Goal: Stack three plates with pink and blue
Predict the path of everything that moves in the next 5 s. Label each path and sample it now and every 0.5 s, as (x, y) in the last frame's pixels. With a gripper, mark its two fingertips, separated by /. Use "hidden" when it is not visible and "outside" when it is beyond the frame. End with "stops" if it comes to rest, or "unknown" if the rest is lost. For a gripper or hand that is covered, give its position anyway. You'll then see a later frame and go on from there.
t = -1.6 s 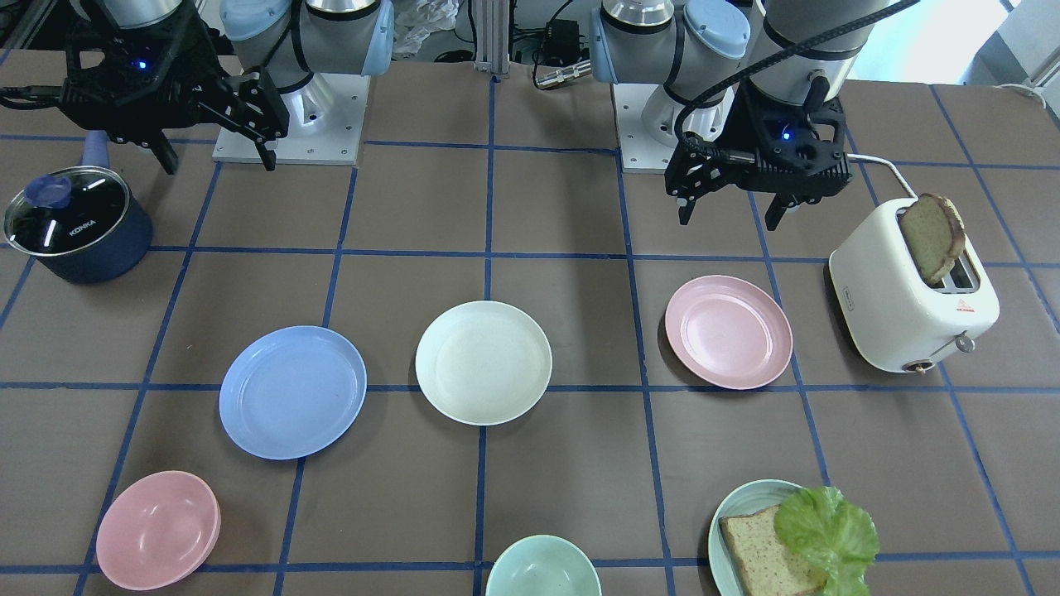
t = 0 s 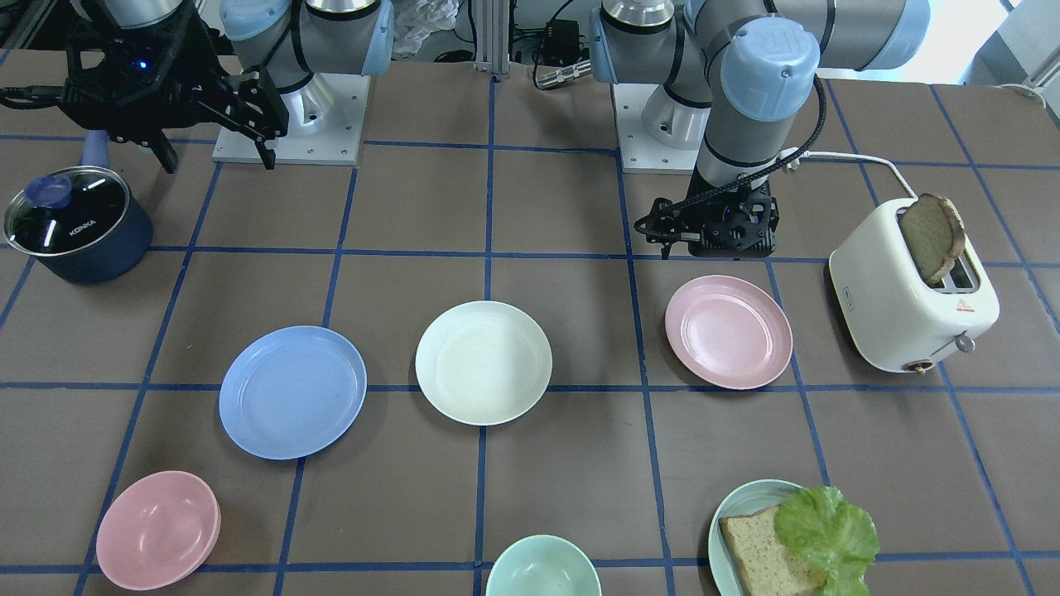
pink plate: (729, 331) (729, 331) (729, 331) (729, 331) (729, 331) (729, 331) (729, 331) (730, 333) (734, 336) (737, 339) (703, 348)
robot's left gripper: (733, 254)/(667, 253) (721, 265)/(659, 263) (709, 277)/(650, 276) (702, 293)/(644, 288) (696, 307)/(640, 301) (695, 314)/(640, 307) (699, 320)/(648, 313) (692, 325)/(651, 319) (677, 324)/(670, 323) (673, 324)/(672, 324) (641, 331)/(639, 331)
robot's right gripper: (269, 165)/(180, 169) (270, 165)/(181, 169) (270, 165)/(182, 169) (270, 165)/(181, 169) (270, 166)/(181, 170) (270, 166)/(181, 170) (271, 166)/(183, 170) (271, 167)/(183, 171) (270, 167)/(182, 171) (259, 196)/(174, 199) (236, 299)/(161, 299)

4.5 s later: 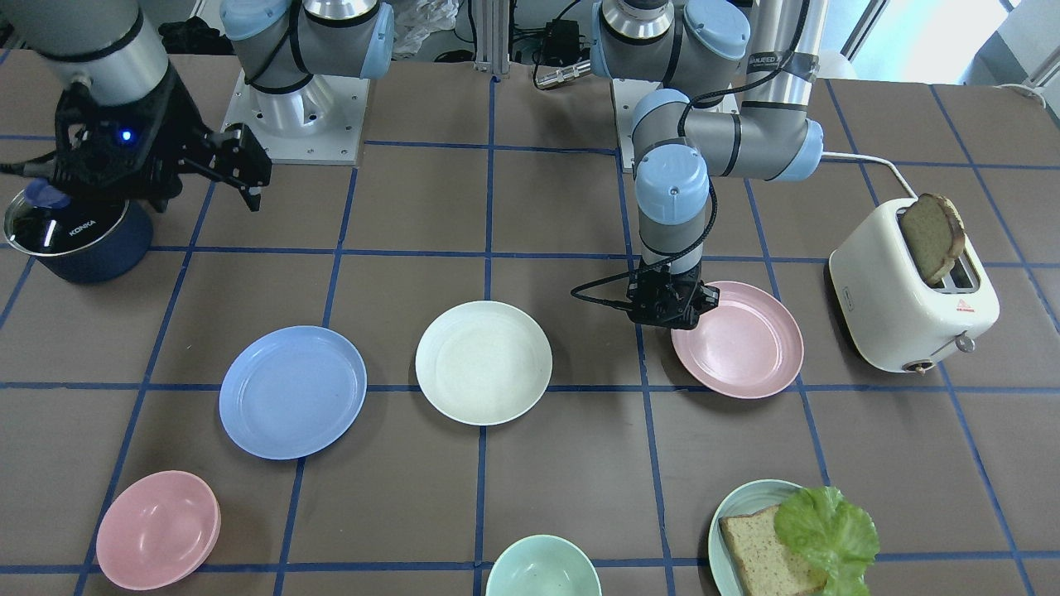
pink plate: (737, 339) (701, 348) (664, 353) (625, 350) (587, 348) (550, 349) (524, 356) (507, 356) (493, 354) (482, 353) (482, 356)
blue plate: (293, 392) (293, 392) (293, 392) (293, 392) (293, 392) (296, 395) (293, 404) (285, 405) (277, 404) stops
robot's left gripper: (673, 324)/(671, 324) (637, 331)/(635, 331) (593, 325)/(591, 324) (560, 316)/(558, 316) (520, 310)/(518, 309) (495, 309)/(494, 309) (486, 313)/(485, 312) (458, 311)/(457, 310) (446, 307)/(445, 306) stops
robot's right gripper: (257, 202)/(172, 204) (237, 305)/(163, 305) (254, 365)/(189, 366) (266, 380)/(205, 382) (258, 387)/(218, 389) (231, 395)/(229, 395) (224, 402)/(222, 402) (221, 403)/(219, 403) (205, 402)/(203, 402) (193, 403)/(191, 403) (194, 403)/(192, 403)

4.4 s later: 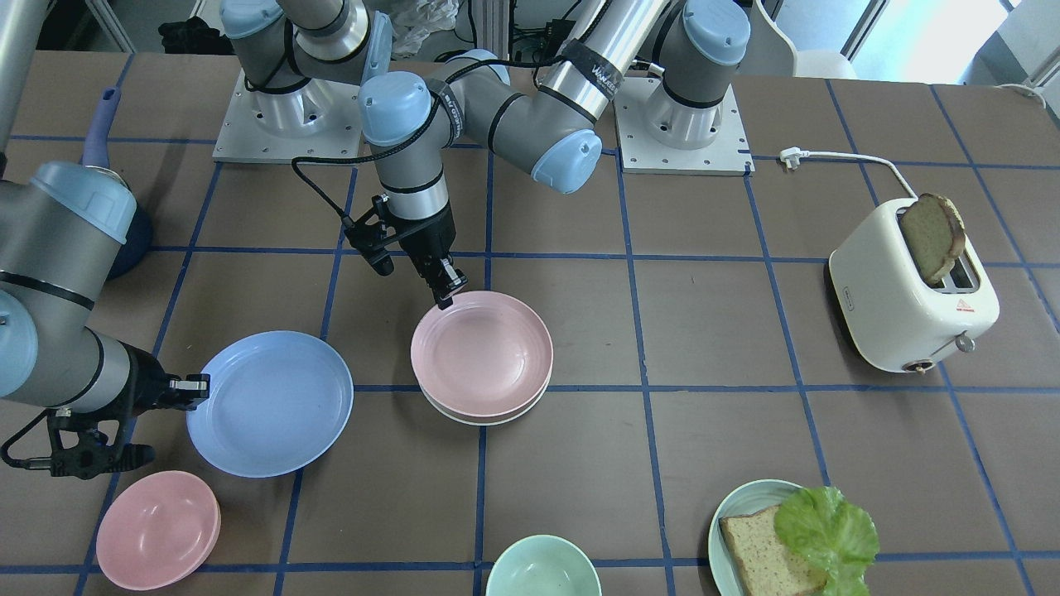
blue plate: (270, 404) (269, 404) (268, 404) (301, 399) (346, 393) (388, 380) (427, 362) (467, 349) (482, 348) stops
robot's left gripper: (446, 305)/(445, 304) (446, 303)/(445, 302) (441, 309)/(439, 306) (443, 313)/(417, 289) (455, 302)/(415, 271) (519, 290)/(463, 261) (613, 274)/(540, 247) (757, 242)/(667, 220) (796, 238)/(707, 216) (784, 242)/(700, 222) (784, 226)/(700, 209)
robot's right gripper: (193, 402)/(191, 403) (194, 403)/(192, 403) (195, 403)/(192, 403) (199, 402)/(198, 402) (268, 388)/(266, 388) (302, 380)/(300, 380) (332, 364)/(330, 364) (403, 339)/(401, 339) (427, 346)/(425, 346) (430, 351)/(400, 352) (392, 326)/(312, 327)

